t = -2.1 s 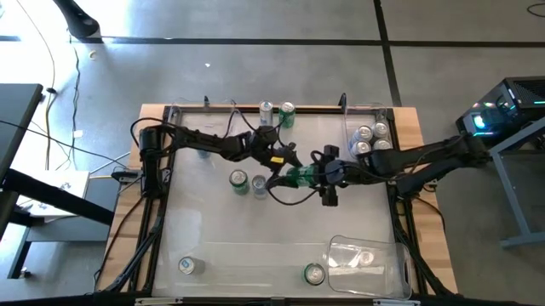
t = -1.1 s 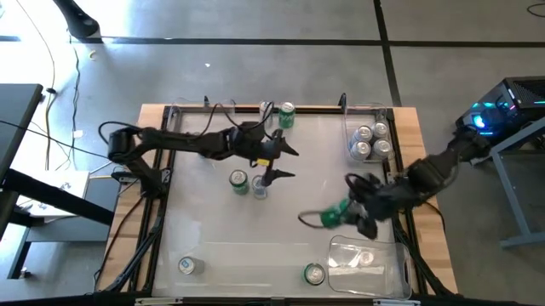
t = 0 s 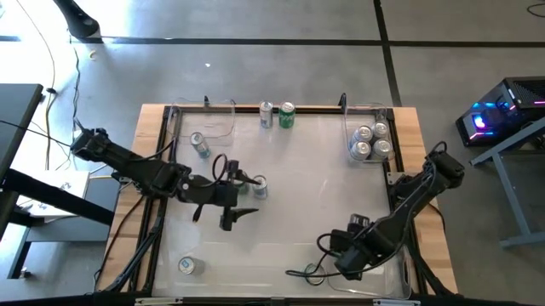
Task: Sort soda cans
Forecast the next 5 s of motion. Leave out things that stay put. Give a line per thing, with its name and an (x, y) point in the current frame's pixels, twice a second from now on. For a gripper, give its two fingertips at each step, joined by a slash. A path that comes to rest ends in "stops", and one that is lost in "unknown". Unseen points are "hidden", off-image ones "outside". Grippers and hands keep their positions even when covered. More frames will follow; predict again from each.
green soda can: (314, 274) (314, 274) (314, 274) (314, 274) (314, 274) (314, 274) (314, 274) (314, 274) (321, 274) (337, 274) (343, 270)
robot's left gripper: (261, 184)/(259, 208) (259, 187)/(257, 211) (259, 188)/(257, 212) (258, 186)/(257, 210) (248, 189)/(248, 213) (241, 184)/(243, 207) stops
robot's right gripper: (345, 257)/(349, 239) (342, 256)/(344, 237) (342, 258)/(343, 239) (345, 260)/(347, 239) (329, 258)/(335, 235) (311, 276)/(312, 252) (310, 284)/(308, 260) (311, 287)/(309, 263) (307, 282)/(306, 262) (328, 289)/(327, 266) (338, 281)/(342, 260)

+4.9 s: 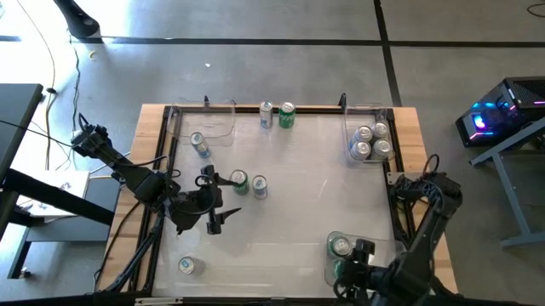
robot's left gripper: (238, 184)/(241, 207) (239, 184)/(242, 207) (240, 184)/(243, 208) (241, 184)/(244, 208) (250, 192)/(250, 215) (249, 193)/(248, 216) (222, 170)/(229, 191) stops
robot's right gripper: (340, 280)/(344, 259) (330, 278)/(332, 258) (330, 277)/(333, 254) (329, 281)/(332, 256) (321, 257)/(325, 229) (288, 176)/(295, 156) (278, 120)/(288, 105) (286, 112)/(296, 100) (286, 121)/(296, 111) (287, 110)/(298, 99) (286, 111)/(296, 102)

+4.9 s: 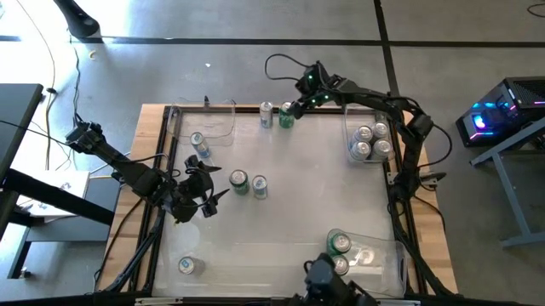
green soda can: (287, 116) (286, 116) (285, 117) (287, 118) (288, 118) (288, 119) (288, 119) (287, 121) (289, 127) (306, 155) (332, 198)
robot's right gripper: (287, 110)/(298, 102) (284, 112)/(293, 103) (282, 118)/(292, 110) (288, 128)/(299, 121) (294, 126)/(301, 111) (285, 115)/(292, 100) (284, 119)/(291, 106) (283, 124)/(288, 110) (284, 124)/(289, 112) (294, 136)/(298, 120) (339, 215)/(341, 195)

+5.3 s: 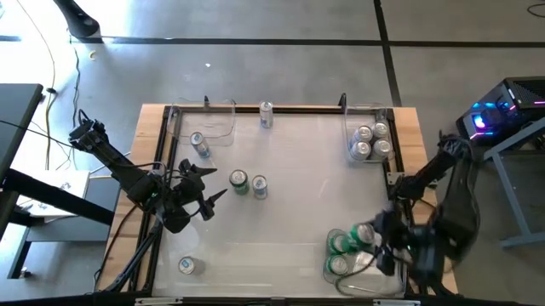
green soda can: (357, 238) (358, 241) (359, 245) (360, 247) stops
robot's left gripper: (218, 170)/(228, 189) (218, 170)/(227, 189) (216, 165)/(227, 183) (217, 164)/(228, 182) (221, 177)/(229, 197) (221, 185)/(230, 202) (216, 183)/(226, 197) (231, 174)/(240, 189) (239, 170)/(247, 186) (242, 171)/(248, 187) (241, 179)/(246, 196)
robot's right gripper: (358, 245)/(363, 226) (373, 255)/(380, 240) (356, 254)/(361, 239) (357, 258)/(362, 238) (363, 262)/(370, 241) (335, 236)/(344, 212) (317, 231)/(326, 208) stops

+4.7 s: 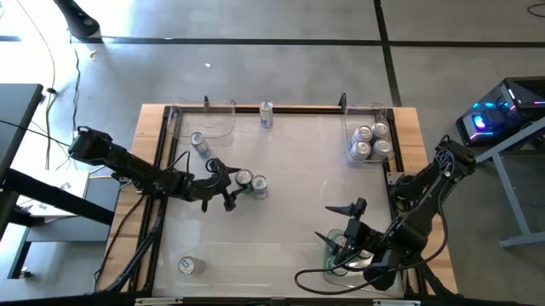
green soda can: (244, 181) (244, 197) (251, 223) (261, 230) (269, 233) (269, 233) (271, 238) (297, 262) (350, 274) (364, 272) (363, 273)
robot's left gripper: (241, 172)/(247, 188) (243, 188)/(246, 205) (250, 214)/(247, 232) (271, 224)/(267, 244) (271, 224)/(265, 244) (261, 214)/(259, 236) (242, 202)/(245, 223) (232, 192)/(237, 214) (232, 189)/(238, 211) stops
robot's right gripper: (315, 231)/(325, 208) (313, 232)/(322, 209) (283, 248)/(284, 225) (277, 239)/(278, 216) (274, 242)/(276, 220) (266, 245)/(266, 224) (265, 243)/(266, 225) (300, 281)/(301, 258) (356, 286)/(360, 267) (363, 273)/(371, 256) (357, 277)/(366, 261)

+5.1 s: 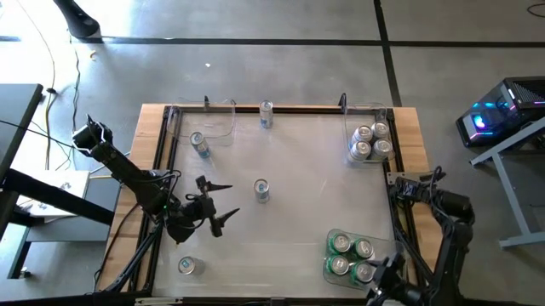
robot's left gripper: (233, 187)/(240, 208) (233, 187)/(240, 208) (233, 187)/(240, 208) (233, 187)/(240, 208) (234, 189)/(240, 211) (236, 192)/(242, 214) (220, 164)/(229, 184) (189, 144)/(200, 160) (187, 125)/(194, 142) (197, 127)/(188, 143) (198, 133)/(188, 148)
robot's right gripper: (356, 277)/(365, 261) (353, 278)/(362, 262) (353, 280)/(363, 264) (354, 279)/(365, 263) (358, 281)/(372, 263) (350, 267)/(363, 248) (296, 226)/(303, 205) (276, 230)/(283, 210) (283, 239)/(290, 217) stops

